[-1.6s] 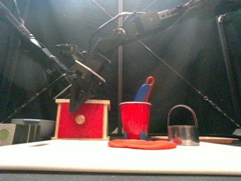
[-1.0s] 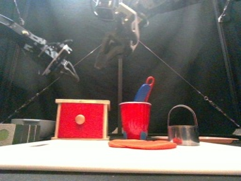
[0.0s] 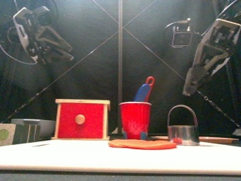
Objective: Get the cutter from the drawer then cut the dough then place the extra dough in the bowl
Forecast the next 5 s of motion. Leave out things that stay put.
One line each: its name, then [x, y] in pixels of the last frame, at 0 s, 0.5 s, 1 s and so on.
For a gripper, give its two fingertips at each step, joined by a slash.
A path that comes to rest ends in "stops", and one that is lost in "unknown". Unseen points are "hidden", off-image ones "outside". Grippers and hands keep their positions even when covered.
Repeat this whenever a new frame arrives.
round metal cutter with handle: [183, 129] [183, 129] [183, 129] [183, 129] [183, 129] [181, 129] [180, 129] [182, 128] [182, 124] [173, 106] [150, 93]
robot's left gripper: [69, 55]/[66, 41] [77, 59]/[72, 44] [79, 64]/[74, 49] [79, 67]/[75, 52] [80, 69]/[75, 54] [80, 69]/[76, 54] [84, 73]/[81, 59] [85, 74]/[81, 60] [85, 74]/[82, 60] [86, 76]/[82, 63] [86, 80]/[82, 67]
robot's right gripper: [193, 71]/[186, 88] [204, 86]/[195, 101] [198, 88]/[191, 103] [196, 103]/[189, 115] [198, 106]/[191, 119] [197, 109]/[191, 118] [184, 98]/[180, 108] [189, 102]/[184, 112] [190, 107]/[188, 112] [169, 80]/[166, 86] [144, 67]/[142, 74]

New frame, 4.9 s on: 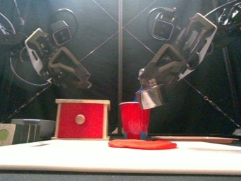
round metal cutter with handle: [150, 92] [147, 97] [144, 102] [142, 110] [142, 120] [143, 123] [144, 123] stops
robot's left gripper: [86, 79]/[82, 66] [86, 80]/[82, 67] [86, 80]/[82, 68] [85, 82]/[81, 69] [83, 83]/[79, 71] [83, 84]/[78, 72] [82, 85]/[78, 73] [82, 85]/[78, 73] [82, 85]/[78, 73] [89, 77]/[80, 64] [113, 86]/[107, 75]
robot's right gripper: [148, 67]/[146, 74] [143, 66]/[139, 74] [142, 70]/[138, 77] [133, 81]/[130, 90] [134, 86]/[130, 99] [138, 96]/[134, 106] [142, 101]/[137, 111] [141, 98]/[136, 109] [147, 80]/[141, 96] [169, 68]/[161, 88] [174, 78]/[166, 98]

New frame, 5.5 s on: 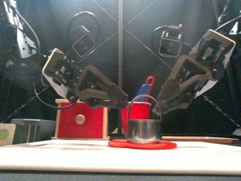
robot's left gripper: [120, 94]/[114, 84] [123, 99]/[118, 90] [125, 104]/[121, 97] [126, 105]/[122, 98] [126, 107]/[122, 100] [126, 106]/[123, 101] [125, 110]/[122, 105] [124, 111]/[121, 107] [124, 115]/[122, 111] [123, 121]/[121, 118] [123, 124]/[121, 121]
robot's right gripper: [167, 86]/[159, 105] [165, 87]/[158, 107] [165, 89]/[158, 108] [163, 91]/[156, 110] [162, 94]/[157, 108] [161, 99]/[157, 112] [159, 103]/[156, 112] [159, 110]/[157, 118] [161, 112]/[158, 120] [160, 115]/[158, 123] [161, 116]/[159, 124]

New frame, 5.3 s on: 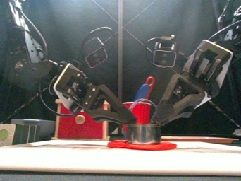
robot's left gripper: [123, 125]/[122, 122] [123, 128]/[122, 125] [123, 128]/[122, 125] [121, 131]/[120, 129] [122, 130]/[120, 128] [122, 129]/[121, 126] [122, 127]/[121, 123] [121, 120]/[118, 114] [117, 111]/[112, 104] [115, 108]/[112, 103] [116, 116]/[114, 113]
robot's right gripper: [161, 117]/[159, 125] [161, 118]/[160, 126] [162, 120]/[161, 128] [163, 122]/[161, 129] [161, 120]/[160, 129] [159, 118]/[157, 130] [158, 114]/[156, 128] [158, 113]/[155, 128] [157, 111]/[154, 126] [156, 110]/[153, 125] [153, 112]/[152, 124]

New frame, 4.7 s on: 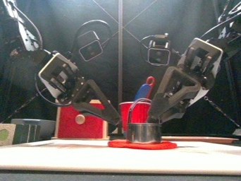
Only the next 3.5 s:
round metal cutter with handle: [143, 127] [144, 126] [144, 125] [144, 125] [144, 125] [144, 123] [143, 119] [139, 108]
flat orange dough: [142, 144] [142, 144] [142, 144] [143, 144] [143, 143] [143, 143] [143, 141] [143, 136]
robot's left gripper: [114, 110]/[112, 106] [118, 117]/[116, 114] [116, 122]/[114, 120] [114, 127]/[112, 125] [116, 130]/[113, 129] stops
robot's right gripper: [155, 110]/[153, 125] [153, 112]/[152, 123] [152, 112]/[152, 123] [152, 112]/[151, 123] [150, 113]/[149, 122] [147, 109]/[147, 117] [145, 100]/[144, 108] [142, 85]/[141, 94]

